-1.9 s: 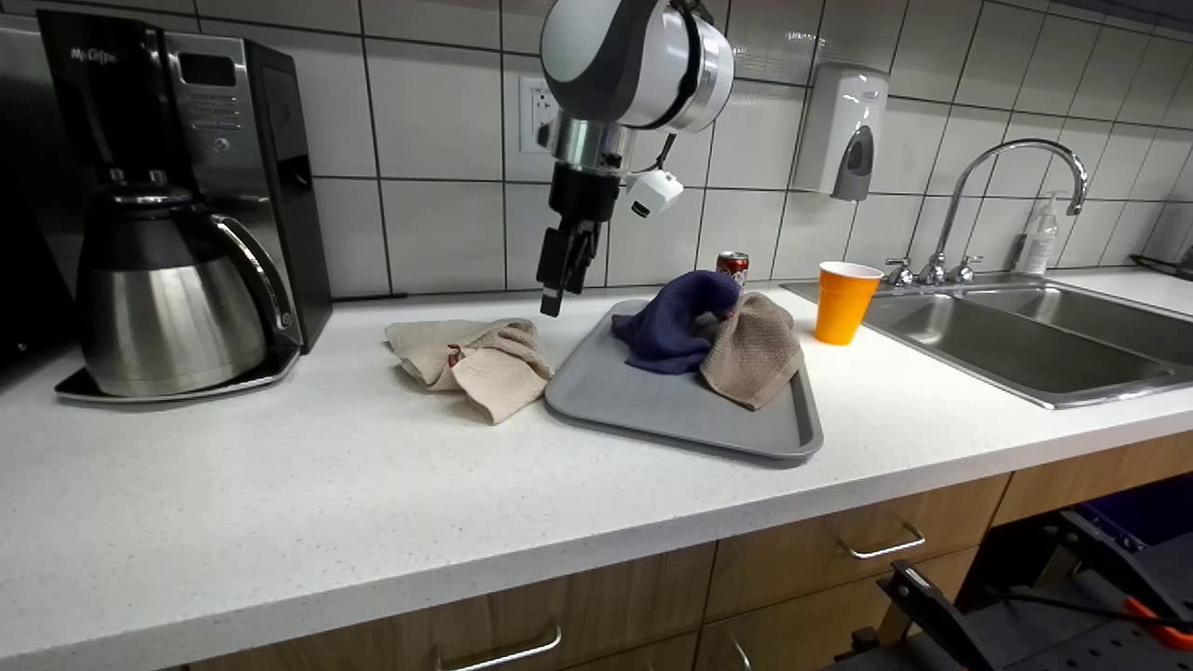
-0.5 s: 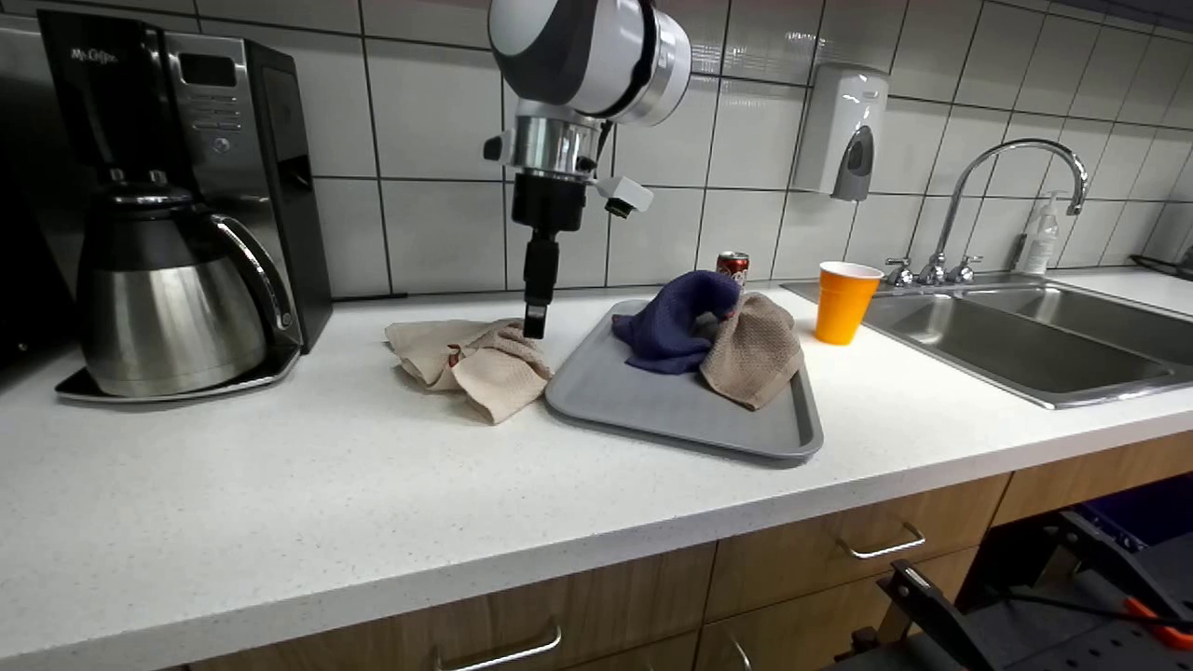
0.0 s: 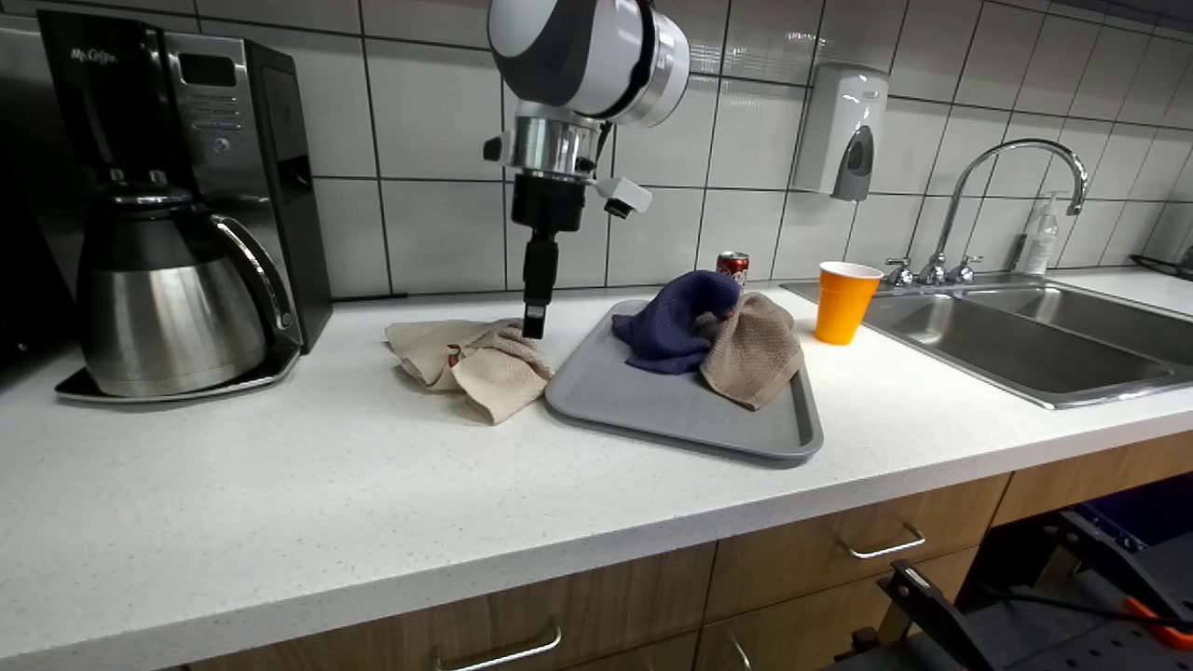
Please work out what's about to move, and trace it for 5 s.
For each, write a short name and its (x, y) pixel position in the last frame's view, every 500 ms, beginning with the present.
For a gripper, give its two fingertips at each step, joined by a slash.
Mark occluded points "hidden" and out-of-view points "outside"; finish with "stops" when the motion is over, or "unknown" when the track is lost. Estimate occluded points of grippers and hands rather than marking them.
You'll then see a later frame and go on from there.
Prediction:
light beige towel: (474, 363) (474, 363) (474, 363) (473, 364) (465, 367) (457, 371) (443, 374) (441, 372) (449, 365) (459, 348) (466, 338)
gripper: (531, 316)/(534, 337) (529, 319)/(534, 340) (509, 326)/(524, 350) (499, 325)/(521, 348) (477, 344)/(504, 367) (462, 351)/(490, 372) (450, 367)/(463, 376) (451, 369)/(454, 371) (465, 358)/(468, 360) (473, 331)/(475, 333) (467, 320)/(469, 322)

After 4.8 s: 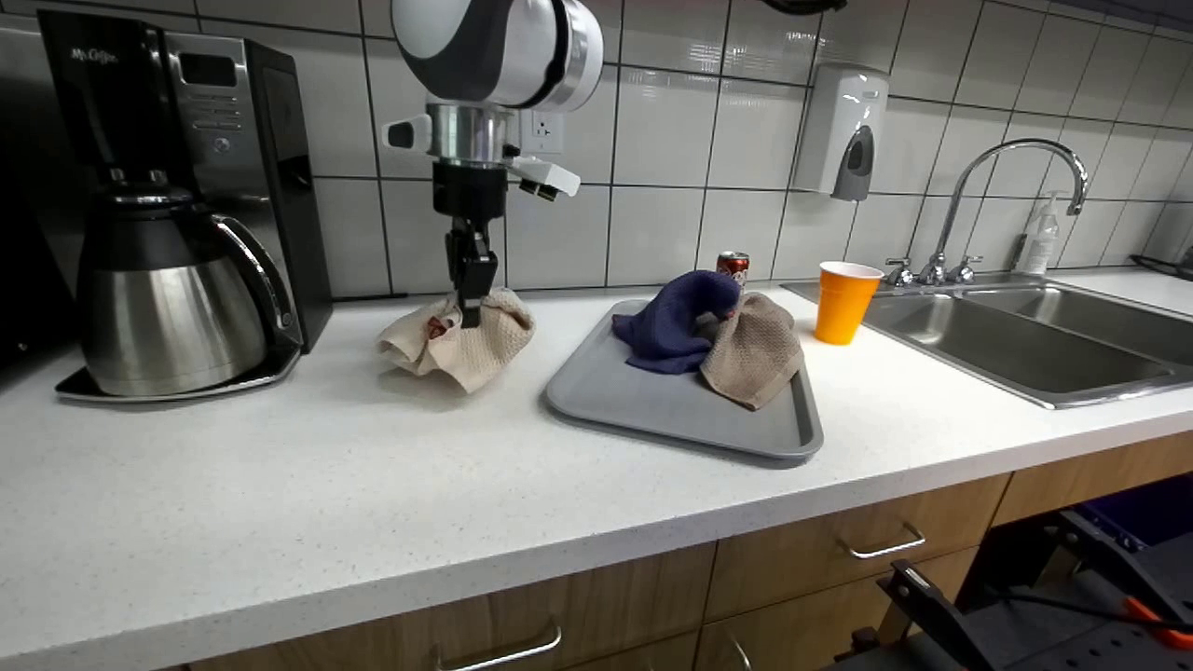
light beige towel: (460, 339) (474, 337) (492, 332) (526, 319) (576, 311) (626, 311) (671, 315) (690, 332) (688, 353) (687, 367) (685, 379)
gripper: (467, 322)/(469, 325) (477, 319)/(479, 321) (501, 314)/(502, 316) (532, 294)/(533, 297) (582, 287)/(582, 291) (635, 282)/(635, 286) (676, 292)/(675, 296) (700, 306)/(699, 310) (686, 335)/(685, 339) (686, 351)/(685, 354) (685, 364)/(683, 370)

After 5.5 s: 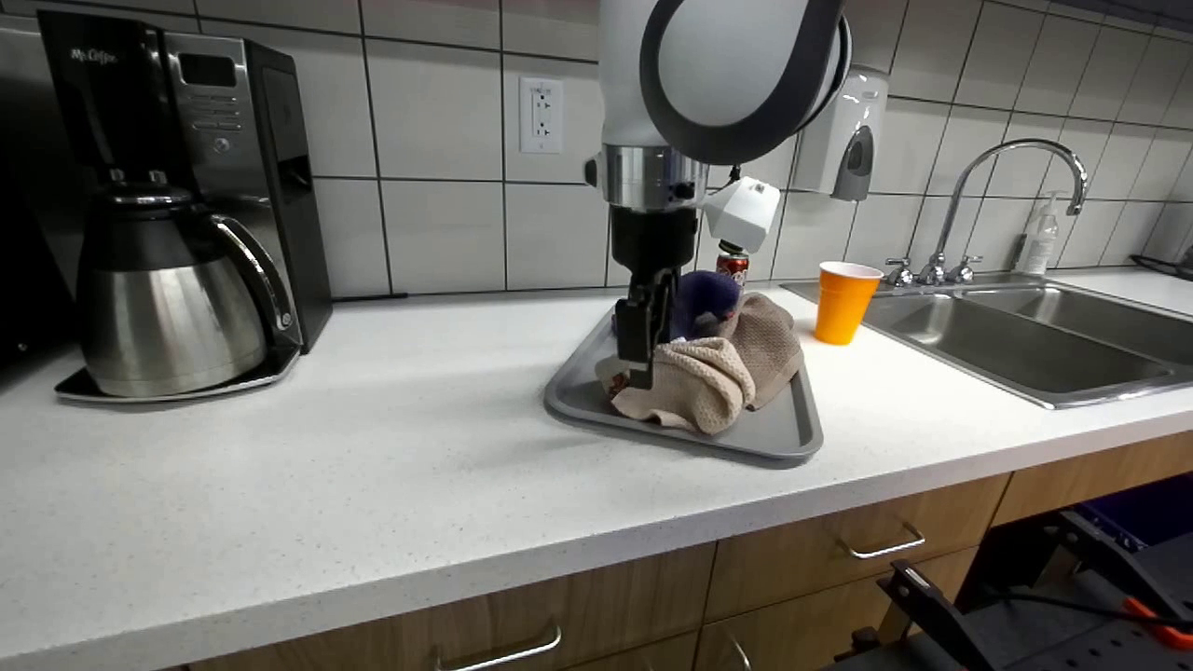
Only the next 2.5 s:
gripper: (655, 351)/(642, 385) (645, 327)/(627, 374) (698, 306)/(682, 355) (752, 283)/(730, 330) (766, 252)/(737, 292) (775, 245)/(744, 283)

